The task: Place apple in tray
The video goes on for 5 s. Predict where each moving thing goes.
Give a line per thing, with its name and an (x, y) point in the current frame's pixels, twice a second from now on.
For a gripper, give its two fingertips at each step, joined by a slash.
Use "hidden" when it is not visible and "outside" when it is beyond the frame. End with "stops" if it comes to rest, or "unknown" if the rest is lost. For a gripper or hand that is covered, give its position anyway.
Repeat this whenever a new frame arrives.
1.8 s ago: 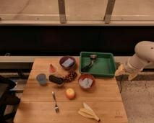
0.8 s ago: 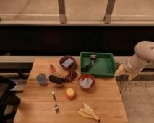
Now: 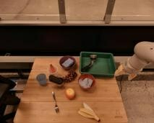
robot's right gripper: (116, 74)/(131, 78) (105, 74)/(119, 75) (88, 75)/(102, 74) (81, 77)/(95, 74) (78, 79)/(92, 76) (68, 86)/(81, 80) (66, 91)/(78, 84) (63, 94)/(74, 86) (63, 95)/(74, 87) (65, 95)/(76, 88) (67, 96)/(77, 90)

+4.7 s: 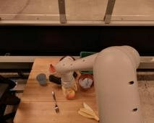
red and yellow apple: (70, 93) (71, 93) (71, 92) (70, 85) (70, 72) (76, 56) (83, 49) (88, 47) (95, 49) (101, 52) (104, 54)
robot's right gripper: (66, 95)/(77, 89) (69, 95)/(76, 91) (72, 92)/(73, 92) (70, 86)/(71, 86) (71, 71)/(72, 71) (76, 56)/(77, 56) (86, 48)/(87, 48) (87, 47)/(88, 47) (89, 48)/(90, 48) (101, 51)/(102, 51) (106, 55)/(107, 55)

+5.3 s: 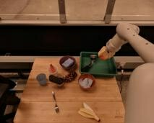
red and yellow apple: (104, 55) (103, 57) (103, 59) (105, 60) (107, 61) (106, 65) (103, 68) (101, 68) (100, 68) stops
robot's right gripper: (104, 56)/(105, 56) (106, 58)/(107, 59) (105, 59)/(105, 59) (104, 59)/(105, 59) (107, 61)/(108, 61) (107, 65)/(107, 66) (104, 68)/(105, 69) (102, 69)/(102, 69) (97, 68)/(104, 71) (95, 67)/(106, 71) (95, 66)/(106, 69)

